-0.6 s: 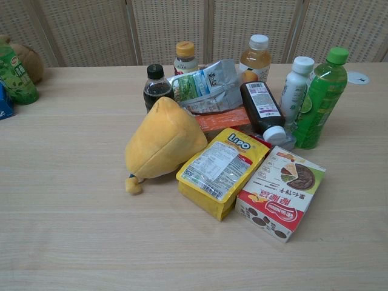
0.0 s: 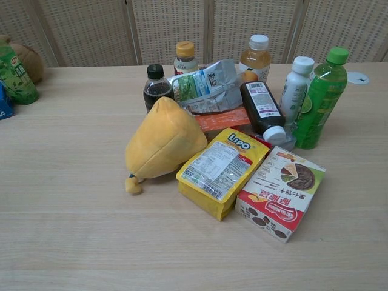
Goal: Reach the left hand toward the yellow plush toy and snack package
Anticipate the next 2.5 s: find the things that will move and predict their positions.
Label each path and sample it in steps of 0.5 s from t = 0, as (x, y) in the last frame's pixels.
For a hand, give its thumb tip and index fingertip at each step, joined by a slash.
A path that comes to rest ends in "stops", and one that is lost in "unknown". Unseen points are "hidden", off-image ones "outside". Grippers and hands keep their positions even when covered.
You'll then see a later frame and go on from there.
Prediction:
yellow plush toy: (164, 141) (164, 141) (164, 141) (166, 144) (171, 142) (178, 132)
white and red biscuit box: (280, 193) (280, 193) (280, 193) (280, 193) (283, 195) (289, 197)
left robot hand: outside (44, 139)/(114, 75) (90, 143)/(161, 94) (133, 152)/(195, 114) (150, 155)/(204, 121) (156, 145)/(209, 107)

